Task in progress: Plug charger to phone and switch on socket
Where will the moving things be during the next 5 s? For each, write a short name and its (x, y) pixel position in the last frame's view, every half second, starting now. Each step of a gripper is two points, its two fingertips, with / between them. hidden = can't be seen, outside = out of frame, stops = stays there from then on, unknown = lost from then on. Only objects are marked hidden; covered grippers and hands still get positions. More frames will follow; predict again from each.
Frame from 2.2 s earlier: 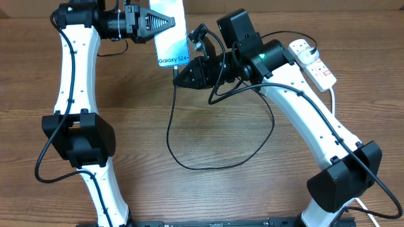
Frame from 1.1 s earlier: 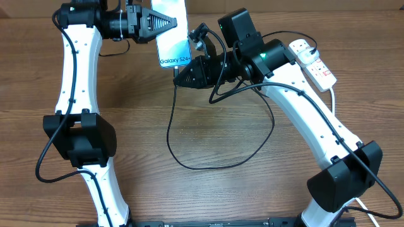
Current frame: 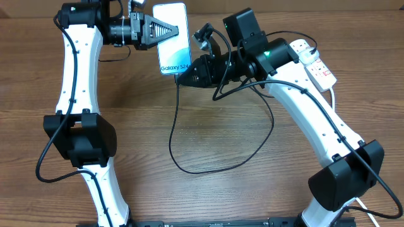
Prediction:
Galaxy smartphone with blue screen: (172, 38) (172, 49) (181, 71) (196, 88) (194, 91) (196, 94) (195, 95) stops
black charger cable: (241, 102) (240, 105) (241, 110) (243, 114) stops
robot's left gripper: (177, 31)/(177, 31) (173, 41)/(173, 41) (191, 71)/(191, 71) (199, 87)/(199, 87) (199, 88)/(199, 87) (199, 90)/(200, 90) (196, 90)/(199, 90) (186, 91)/(195, 91) (179, 92)/(194, 91) (144, 53)/(173, 50) (127, 50)/(161, 48)
robot's right gripper: (181, 81)/(184, 81) (186, 83)/(200, 84) (213, 85)/(235, 88) (222, 84)/(246, 88) (226, 82)/(250, 86) (226, 83)/(252, 87) (227, 82)/(253, 87) (226, 82)/(254, 87) (225, 82)/(255, 87) (273, 51)/(302, 67) (350, 32)/(374, 56)

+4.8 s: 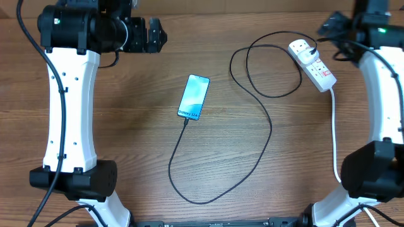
robot's left gripper: (127, 41)/(162, 40) (127, 51)/(161, 49) stops
robot's right gripper: (330, 29)/(355, 50) (339, 52)/(362, 71) (326, 58)/(347, 76) (323, 60)/(341, 80) (322, 60)/(340, 79) (320, 60)/(339, 79) (320, 60)/(338, 80) (317, 62)/(336, 81) (319, 65)/(338, 84) (377, 39)/(398, 68) (369, 70)/(399, 100)

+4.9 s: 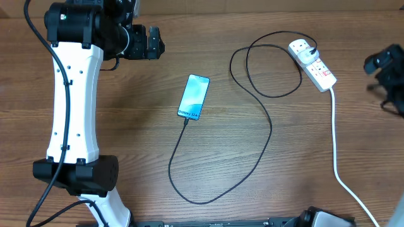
robot's right gripper: (369, 63)/(397, 93) (359, 124)/(390, 155) (355, 130)/(386, 162) (353, 131)/(385, 161) (350, 115)/(388, 138) (330, 128)/(366, 143) (307, 130)/(341, 135) (300, 124)/(332, 126) (293, 124)/(324, 125) (290, 127)/(323, 125) (290, 127)/(325, 124)

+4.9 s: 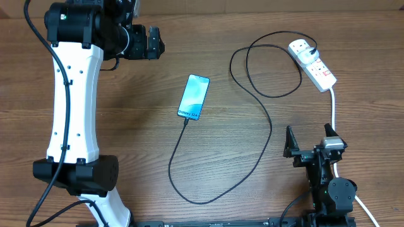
robot's left gripper: (126, 51)/(160, 49) (126, 51)/(160, 49) (126, 51)/(160, 49) (121, 55)/(156, 54) (119, 55)/(154, 55) (111, 103)/(147, 103) (115, 119)/(149, 120) (117, 127)/(151, 130) (116, 131)/(151, 135) (116, 127)/(150, 130) (116, 133)/(149, 133)

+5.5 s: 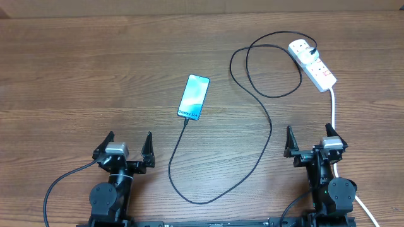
robot's left gripper: (114, 133)/(147, 134) (109, 133)/(143, 133) (100, 134)/(135, 132) stops

